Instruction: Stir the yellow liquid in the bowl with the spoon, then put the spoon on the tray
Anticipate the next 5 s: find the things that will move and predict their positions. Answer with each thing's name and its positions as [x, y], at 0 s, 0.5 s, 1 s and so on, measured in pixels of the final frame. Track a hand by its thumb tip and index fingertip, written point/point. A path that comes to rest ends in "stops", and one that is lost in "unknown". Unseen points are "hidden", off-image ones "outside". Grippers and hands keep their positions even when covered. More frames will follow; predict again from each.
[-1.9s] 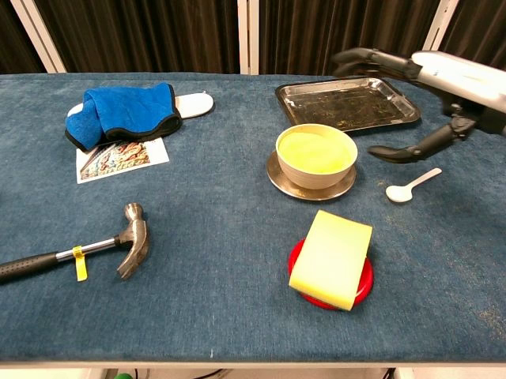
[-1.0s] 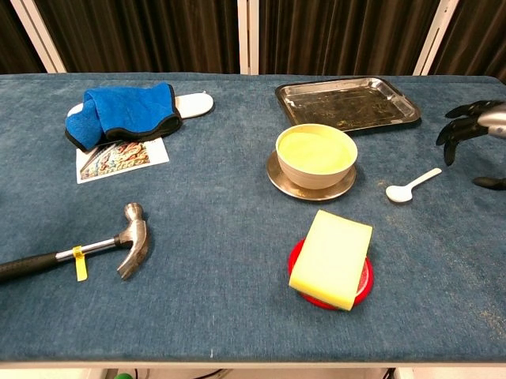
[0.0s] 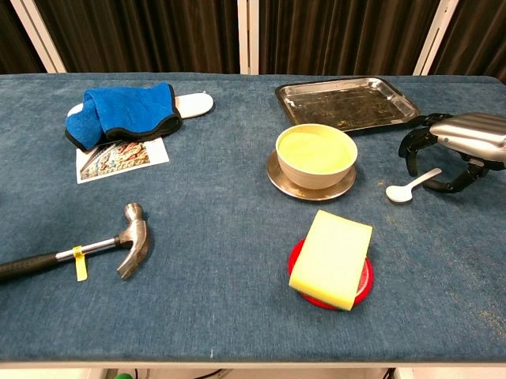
white plastic spoon: [410, 186] [409, 184] [417, 161] [396, 126] [331, 137] [325, 148] stops
five-fingered robot hand: [424, 183]/[414, 174] [423, 181]/[417, 176] [433, 159]/[429, 153] [412, 124]/[408, 117] [349, 137]/[345, 129] [339, 150]/[318, 121] [361, 126]/[332, 92] [348, 139]/[324, 119] [340, 145]/[322, 133] [342, 142]/[331, 133] [340, 141]/[332, 135]

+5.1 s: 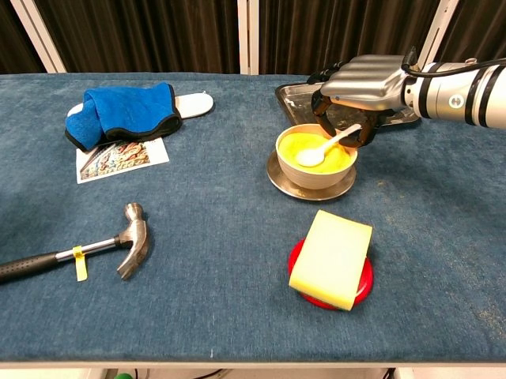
white plastic spoon: [325, 147] [326, 141] [332, 127] [330, 128] [323, 135] [321, 131] [327, 114] [329, 103] [320, 106] [315, 124] [313, 130]
five-fingered robot hand: [339, 141]/[333, 135] [341, 135]/[335, 128] [346, 117]/[338, 110] [339, 109]/[330, 106] [331, 116]/[321, 114] [336, 116]/[325, 112] [351, 105]/[338, 100] [347, 89]/[336, 86] [327, 90]/[317, 89] [321, 109]/[311, 108] [325, 115]/[314, 112]

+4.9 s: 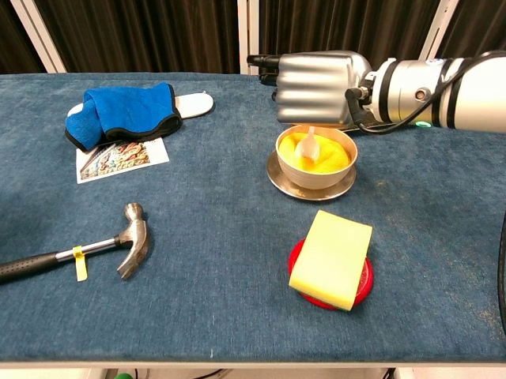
white plastic spoon: [311, 133] [321, 122] [326, 106] [319, 104] [310, 96] [315, 83] [317, 86] [306, 90] [318, 88] [333, 82] [335, 88]
five-fingered robot hand: [319, 117]/[308, 114] [342, 108]/[330, 104] [351, 95]/[338, 90] [334, 83]/[323, 81] [316, 86]/[306, 84] [322, 74]/[311, 73] [323, 76]/[313, 75] [317, 81]/[307, 78] [331, 79]/[321, 75] [349, 73]/[340, 68] [356, 79]/[347, 74]

